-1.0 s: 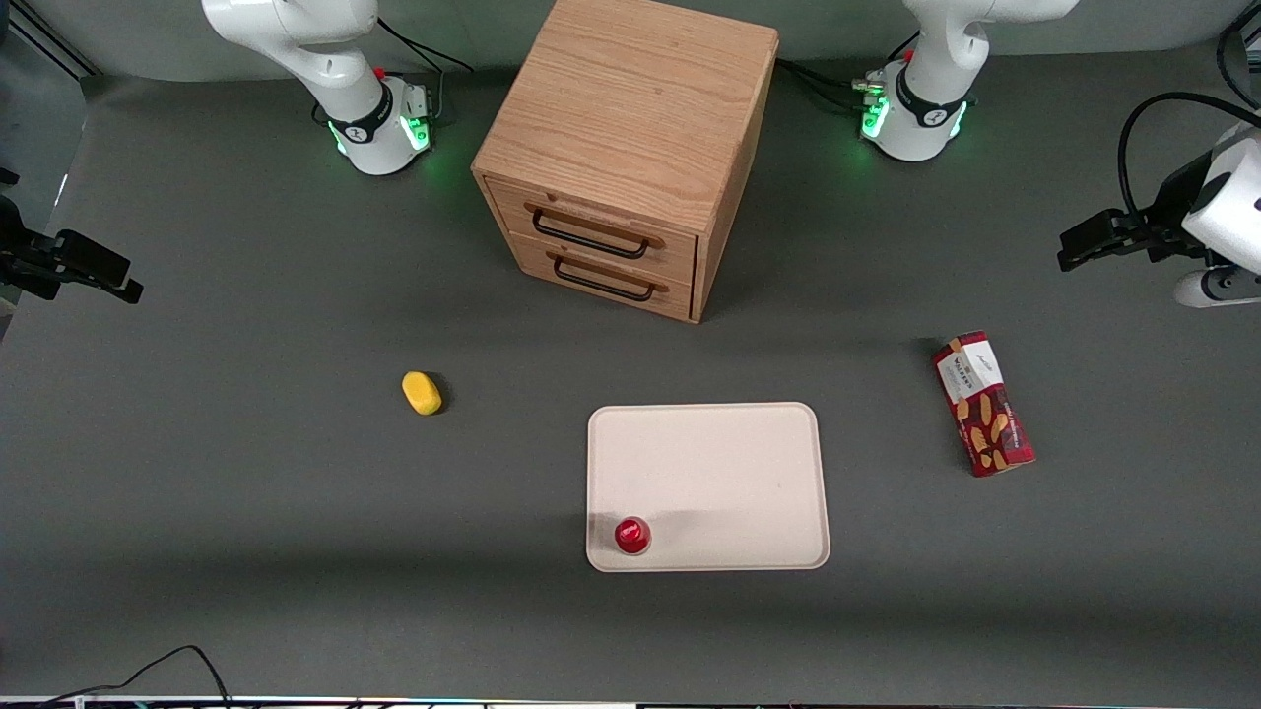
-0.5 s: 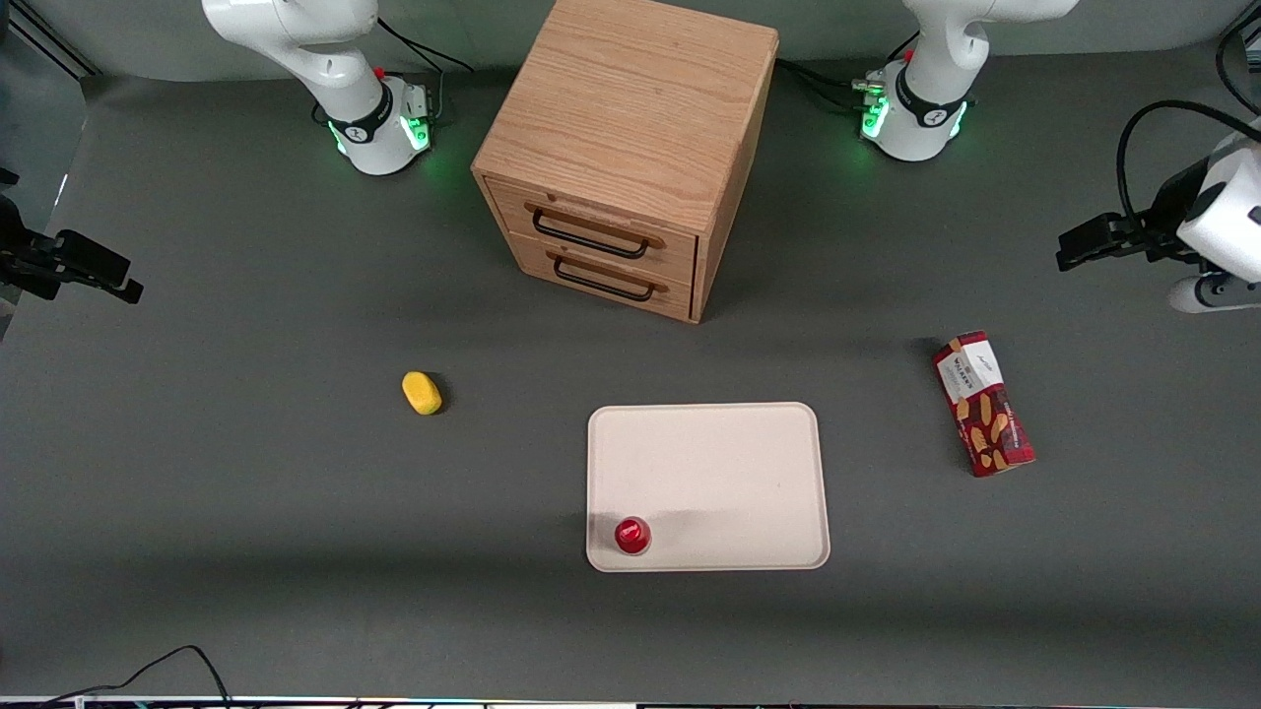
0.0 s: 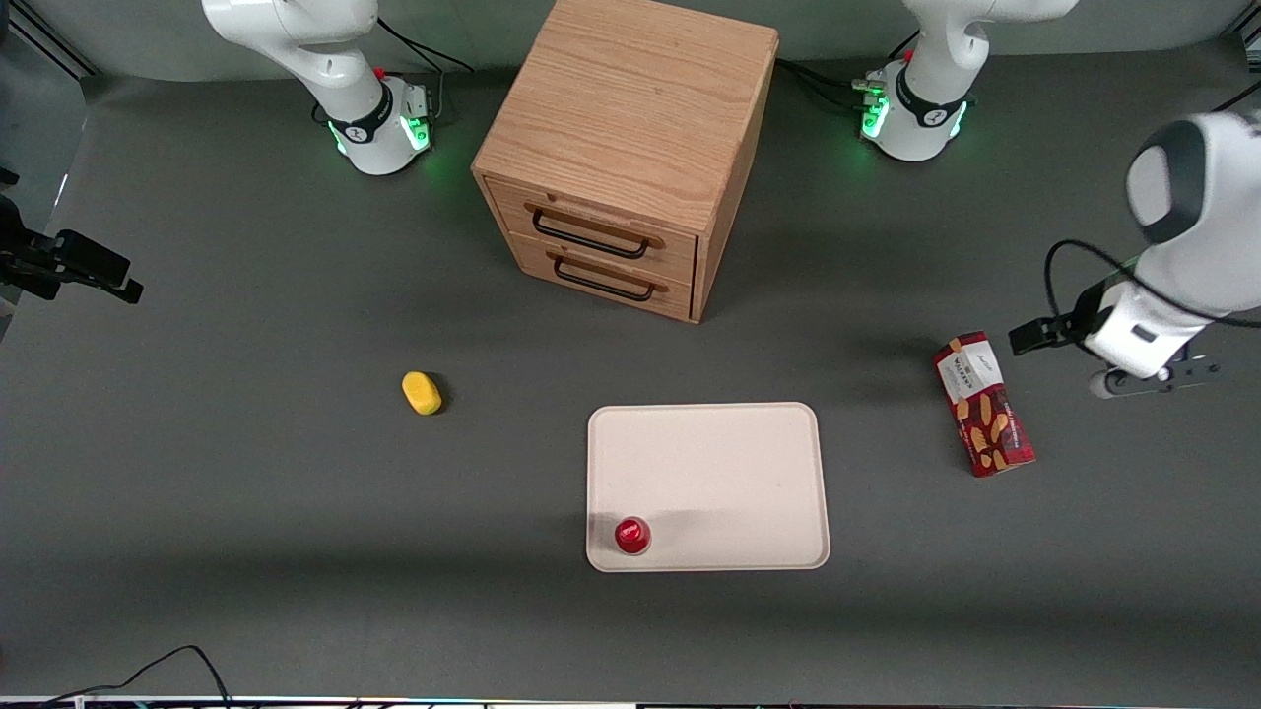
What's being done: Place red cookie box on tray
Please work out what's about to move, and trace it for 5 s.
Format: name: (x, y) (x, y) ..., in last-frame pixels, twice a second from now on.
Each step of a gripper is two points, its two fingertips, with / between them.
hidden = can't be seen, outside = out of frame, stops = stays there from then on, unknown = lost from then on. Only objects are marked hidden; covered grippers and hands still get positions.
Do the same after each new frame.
red cookie box: (983, 404) (983, 404) (983, 404) (993, 373) (1067, 293) (1039, 302) (959, 354) (880, 403) (801, 453) (776, 469) (776, 469)
gripper: (1019, 345)/(1085, 334) (984, 397)/(1038, 384) (977, 415)/(1011, 406) (991, 398)/(995, 397) (1072, 297)/(1076, 297) (1072, 300)/(1076, 299) (860, 415)/(863, 413) (811, 466)/(814, 464) (784, 475)/(787, 474) (774, 481)/(794, 474) (785, 469)/(838, 447)

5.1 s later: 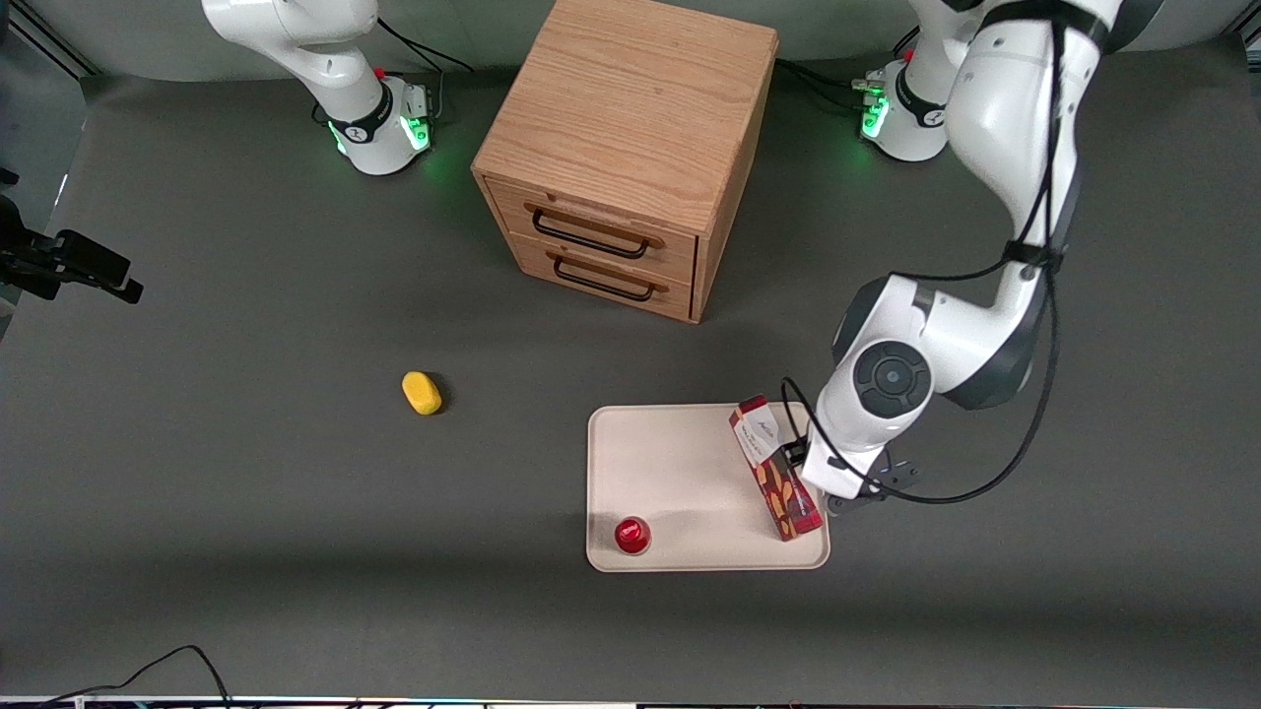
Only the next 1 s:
gripper: (791, 462)/(845, 440) (895, 381)/(965, 364) (1043, 309)/(1123, 302)

